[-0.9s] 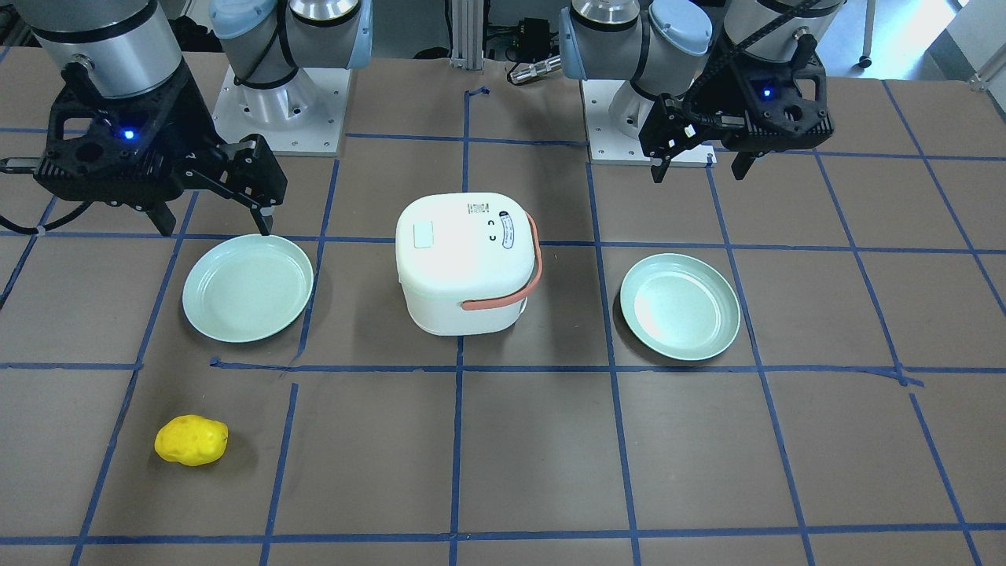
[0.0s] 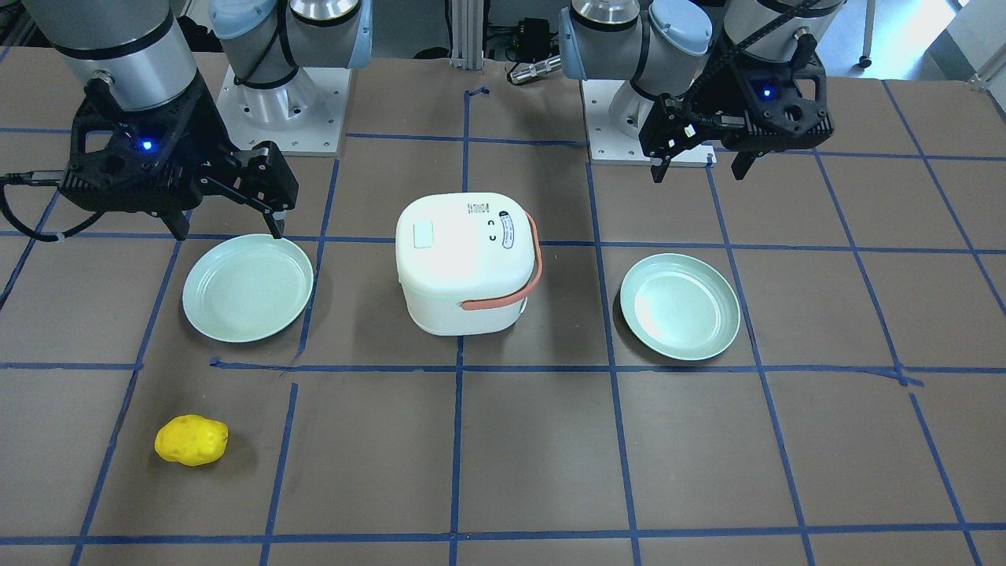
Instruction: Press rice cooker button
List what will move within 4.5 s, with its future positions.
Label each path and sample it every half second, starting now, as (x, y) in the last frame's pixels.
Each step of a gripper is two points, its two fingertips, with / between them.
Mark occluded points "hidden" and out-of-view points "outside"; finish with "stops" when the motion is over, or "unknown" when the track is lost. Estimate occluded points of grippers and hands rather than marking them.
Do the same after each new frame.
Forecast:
white rice cooker lid: (464, 242) (464, 242) (464, 242) (464, 242) (464, 242) (485, 228) (508, 212) (531, 197) stops
robot's right gripper: (275, 233)/(187, 233) (296, 231)/(209, 232) (353, 236)/(291, 233) (397, 244)/(393, 244) (420, 234)/(420, 234) (423, 232)/(423, 232) (433, 221)/(401, 221) (383, 209)/(301, 210) (297, 217)/(208, 221) (292, 214)/(202, 218)

